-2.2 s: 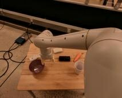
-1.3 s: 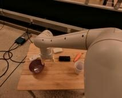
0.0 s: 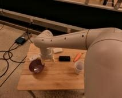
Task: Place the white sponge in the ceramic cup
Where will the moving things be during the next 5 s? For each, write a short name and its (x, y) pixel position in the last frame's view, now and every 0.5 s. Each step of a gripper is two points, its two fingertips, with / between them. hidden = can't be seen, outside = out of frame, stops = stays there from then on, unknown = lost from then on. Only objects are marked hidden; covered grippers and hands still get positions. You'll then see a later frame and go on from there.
robot's right gripper: (43, 65)/(55, 64) (43, 65)/(55, 64) (43, 65)/(55, 64) (43, 65)/(55, 64) (45, 65)/(56, 62) (49, 64)/(59, 57) (51, 61)/(59, 53) (57, 58)/(61, 50) (64, 55)/(65, 47) (62, 54)/(61, 47) (61, 53)/(61, 46)

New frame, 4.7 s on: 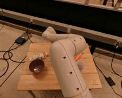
robot's right gripper: (61, 54)/(61, 46) (61, 54)/(60, 47) (60, 54)/(59, 47) (59, 55)/(58, 48) (59, 54)/(57, 47) (58, 54)/(57, 47) (58, 51)/(58, 50) (60, 48)/(60, 48) (61, 47)/(61, 47) (61, 48)/(62, 47) (62, 50)/(62, 49)

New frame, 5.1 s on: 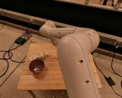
robot's right gripper: (62, 51)/(63, 50) (64, 54)/(65, 54) (68, 56)/(69, 56) (73, 57)/(74, 57) stops

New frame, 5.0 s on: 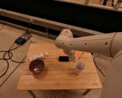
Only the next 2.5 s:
white sponge: (73, 59) (75, 58) (75, 58) (75, 58) (76, 59) (78, 60)
robot's right gripper: (73, 57)/(74, 57) (75, 57)/(76, 57) (76, 57)/(77, 57) (76, 57)/(77, 57) (76, 57)/(77, 57) (77, 58)/(78, 58)

